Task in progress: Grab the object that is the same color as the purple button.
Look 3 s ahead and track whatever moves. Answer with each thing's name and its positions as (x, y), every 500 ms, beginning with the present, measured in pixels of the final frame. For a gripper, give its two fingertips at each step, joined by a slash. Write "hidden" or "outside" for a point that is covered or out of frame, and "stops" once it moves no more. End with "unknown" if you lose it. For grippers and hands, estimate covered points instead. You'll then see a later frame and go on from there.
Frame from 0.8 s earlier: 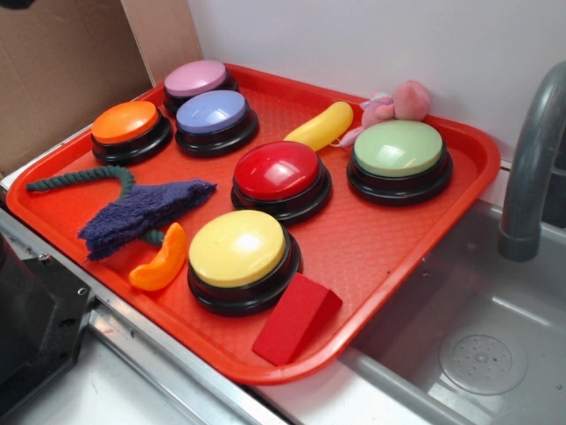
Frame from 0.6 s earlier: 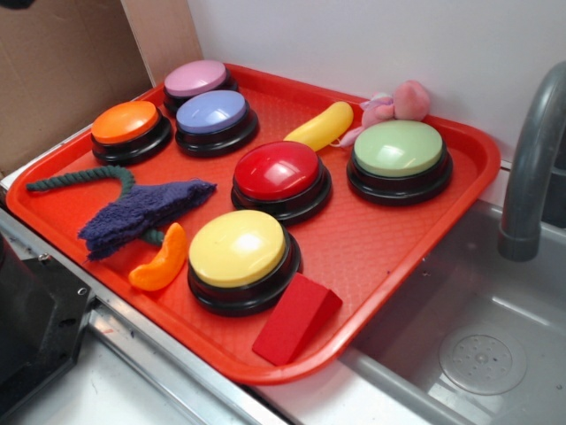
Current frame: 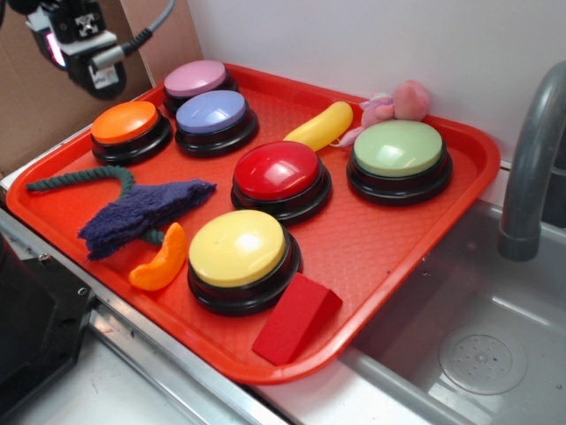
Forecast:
dark purple cloth: (141, 214) (142, 214) (144, 215) (147, 215) (149, 216) (143, 184) (136, 152)
robot's right gripper: (60, 53)/(96, 70) (127, 152)/(153, 179) (155, 191)/(180, 218) (167, 194)/(189, 215) (171, 196)/(188, 213) (166, 196)/(184, 211) (160, 142)/(178, 154)

